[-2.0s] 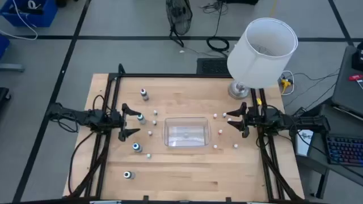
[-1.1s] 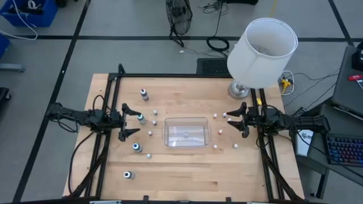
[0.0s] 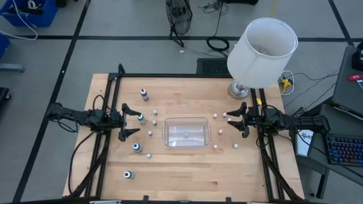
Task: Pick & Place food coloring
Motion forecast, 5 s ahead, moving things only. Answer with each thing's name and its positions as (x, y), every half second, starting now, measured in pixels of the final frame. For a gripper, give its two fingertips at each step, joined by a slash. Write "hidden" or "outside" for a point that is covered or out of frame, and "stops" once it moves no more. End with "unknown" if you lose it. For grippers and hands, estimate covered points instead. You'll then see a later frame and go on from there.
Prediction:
robot's right gripper: (226, 122)/(226, 114) (226, 121)/(226, 114) (228, 120)/(227, 113) (234, 120)/(231, 114) (240, 116)/(245, 110) (241, 122)/(247, 116) (241, 123)/(247, 118) (240, 122)/(245, 118) (240, 121)/(241, 119) (223, 119)/(224, 117) (189, 119)/(189, 116)

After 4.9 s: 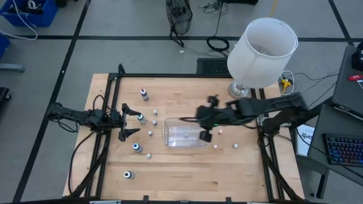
robot's right gripper: (196, 119)/(197, 116) (179, 125)/(179, 123) (189, 134)/(189, 132) (188, 136)/(188, 133) (186, 134)/(186, 128) (200, 121)/(202, 115) (227, 120)/(230, 113) (227, 121)/(231, 114) (226, 121)/(230, 116) (227, 120)/(229, 118) (222, 120)/(223, 119)

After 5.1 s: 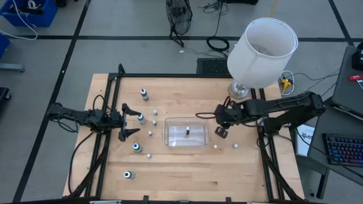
robot's right gripper: (218, 120)/(218, 119) (192, 119)/(192, 117) (192, 135)/(192, 134) (191, 136)/(191, 135) (190, 136)/(190, 133) (191, 137)/(192, 131) (207, 124)/(209, 118) (225, 111)/(229, 106) (221, 115)/(225, 111) stops

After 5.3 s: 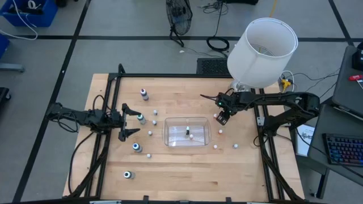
robot's right gripper: (221, 114)/(225, 110) (222, 114)/(224, 111) (223, 113)/(223, 112) (216, 109)/(216, 108) (198, 115)/(198, 114) (193, 127)/(194, 126) (195, 130)/(196, 129) (195, 131)/(196, 128) (195, 131)/(196, 126) (215, 113)/(217, 107) (214, 114)/(218, 107)

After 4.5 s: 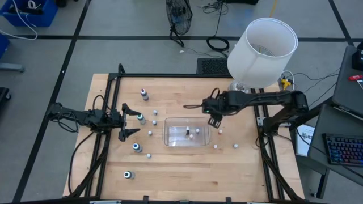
robot's right gripper: (215, 113)/(217, 107) (214, 114)/(218, 107) (212, 117)/(216, 110) (213, 116)/(216, 111) (215, 113)/(216, 112) (210, 106)/(211, 104) (185, 119)/(185, 118) (195, 133)/(195, 132) (195, 135)/(195, 134) (194, 138)/(194, 134) (197, 138)/(197, 133)

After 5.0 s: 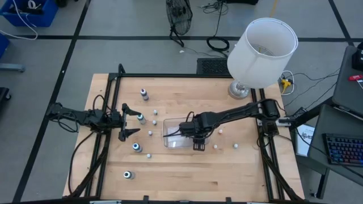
small white-capped orange bottle: (220, 132) hidden hidden hidden hidden hidden hidden hidden (174, 143) hidden hidden
robot's right gripper: (197, 138)/(197, 133) (211, 137)/(212, 131) (219, 131)/(222, 126) (218, 133)/(220, 128) (217, 133)/(220, 128) (218, 133)/(219, 129) (216, 129)/(217, 127) (193, 118)/(193, 116) (178, 132)/(178, 130) (177, 139)/(176, 137) (176, 139)/(176, 136)

